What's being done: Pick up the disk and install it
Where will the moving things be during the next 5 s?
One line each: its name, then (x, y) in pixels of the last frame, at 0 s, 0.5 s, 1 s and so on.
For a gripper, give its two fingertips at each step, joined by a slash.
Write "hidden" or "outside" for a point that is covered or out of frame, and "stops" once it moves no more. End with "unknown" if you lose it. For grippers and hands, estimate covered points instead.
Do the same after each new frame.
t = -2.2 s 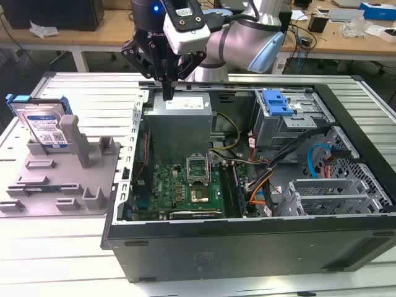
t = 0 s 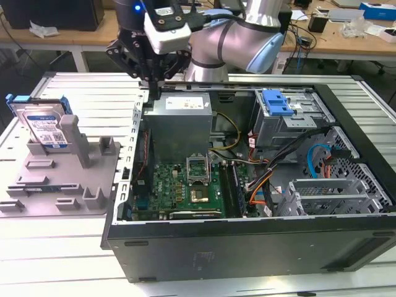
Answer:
gripper: (155, 96)/(155, 96) (145, 96)/(144, 96) (132, 94)/(132, 94) (117, 89)/(116, 89) (105, 86)/(104, 86) (92, 83)/(91, 83) (82, 80)/(82, 80) (71, 78)/(71, 78) (57, 76)/(57, 76) (41, 76)/(41, 76) (34, 76)/(34, 76)

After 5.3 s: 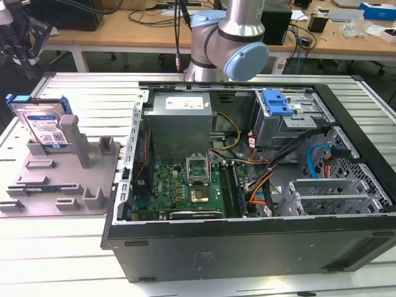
gripper: (34, 76)/(34, 76) (34, 76)/(34, 76) (34, 76)/(34, 76) (33, 76)/(33, 76) (33, 76)/(33, 76) (32, 76)/(32, 76) (31, 76)/(31, 77) (34, 76)/(27, 78) (38, 74)/(20, 80) stops

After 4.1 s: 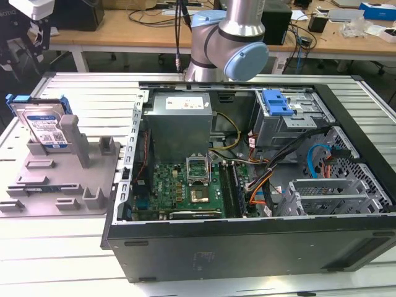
gripper: (38, 74)/(20, 80) (37, 74)/(20, 81) (36, 74)/(20, 82) (35, 74)/(20, 82) (33, 74)/(21, 83) stops

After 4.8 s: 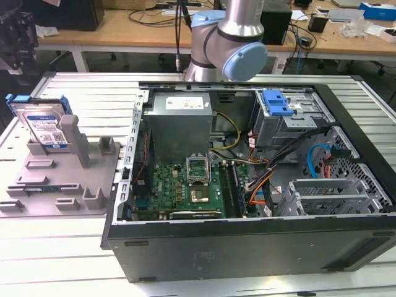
gripper: (33, 76)/(25, 85) (30, 76)/(22, 85) (25, 76)/(17, 85) (24, 77)/(17, 86) (24, 79)/(17, 88) (24, 80)/(17, 89) (24, 82)/(17, 91) (23, 84)/(16, 93) (23, 85)/(16, 95) stops

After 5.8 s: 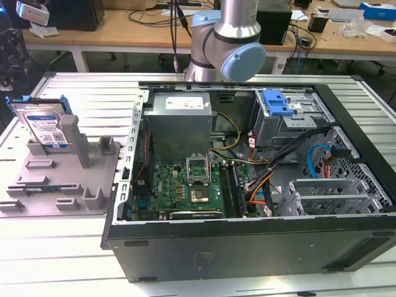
gripper: (25, 88)/(16, 99) (25, 89)/(17, 101) (26, 91)/(18, 103) (27, 93)/(19, 105) (28, 95)/(20, 106) (28, 96)/(20, 108) (29, 97)/(21, 109) (29, 98)/(21, 110) stops

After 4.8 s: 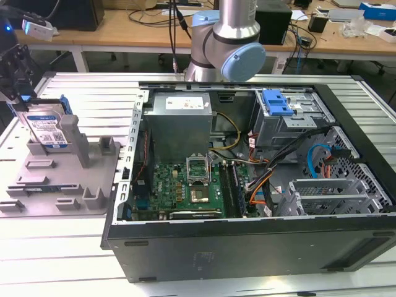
gripper: (30, 100)/(22, 111) (30, 101)/(22, 112) (30, 102)/(22, 113) (31, 103)/(23, 114) (31, 103)/(23, 115) (32, 104)/(24, 116) (32, 105)/(25, 117) (32, 106)/(25, 117) stops

